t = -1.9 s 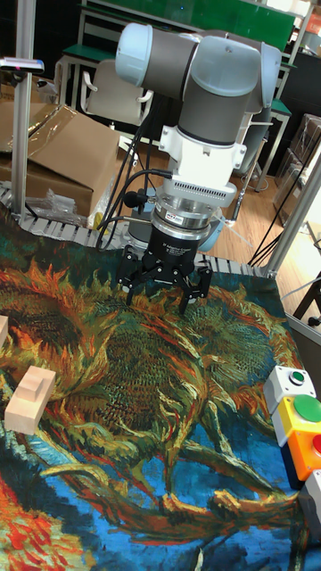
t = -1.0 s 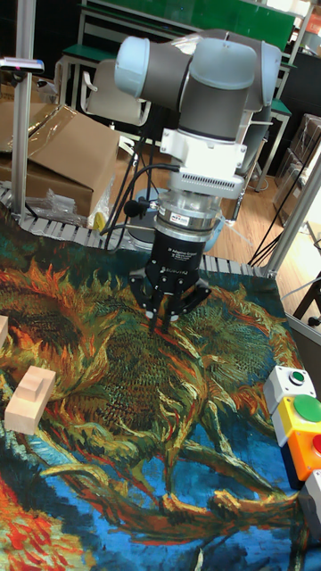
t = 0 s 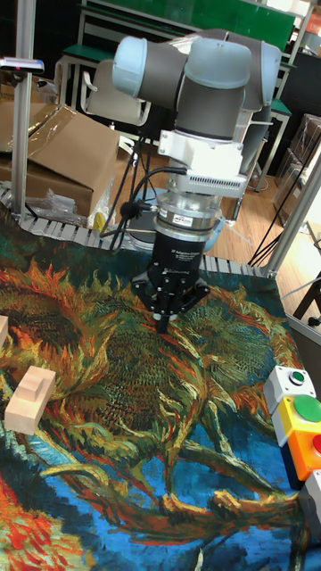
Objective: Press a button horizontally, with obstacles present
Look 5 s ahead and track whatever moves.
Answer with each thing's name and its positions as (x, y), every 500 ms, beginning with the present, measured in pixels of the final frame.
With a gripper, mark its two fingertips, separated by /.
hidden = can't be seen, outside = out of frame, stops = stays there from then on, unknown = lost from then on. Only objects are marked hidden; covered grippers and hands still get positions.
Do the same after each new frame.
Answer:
black two-finger robot gripper: (160, 332)/(164, 333) (126, 326)/(130, 327) (115, 321)/(119, 321) (92, 319)/(97, 320) (66, 319)/(71, 320) (45, 320)/(50, 321) (33, 324)/(37, 325) (16, 340)/(21, 340) (2, 354)/(5, 355) outside outside

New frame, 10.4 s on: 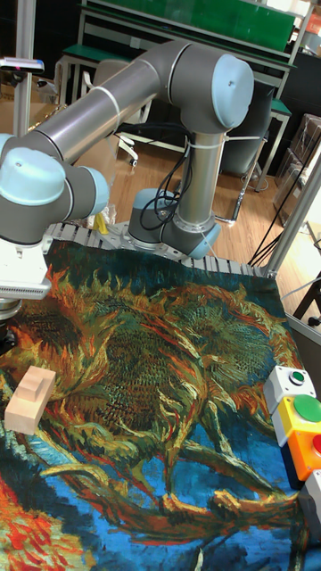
black two-finger robot gripper: outside outside outside outside outside outside outside outside outside (10, 350)/(15, 351) (25, 343)/(30, 343)

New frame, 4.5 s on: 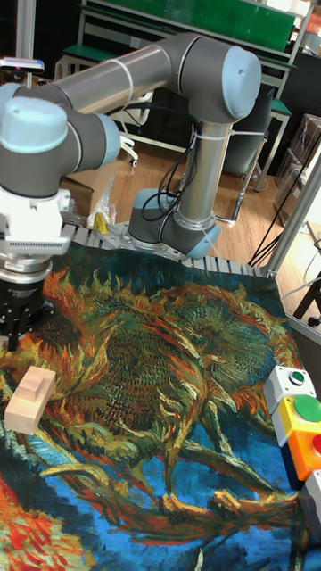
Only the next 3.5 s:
black two-finger robot gripper: (10, 350)/(15, 351) (25, 343)/(30, 343) (41, 335)/(45, 335) (59, 331)/(64, 331) (89, 341)/(93, 342) (109, 347)/(113, 347) (123, 351)/(127, 351) (133, 354)/(137, 355)

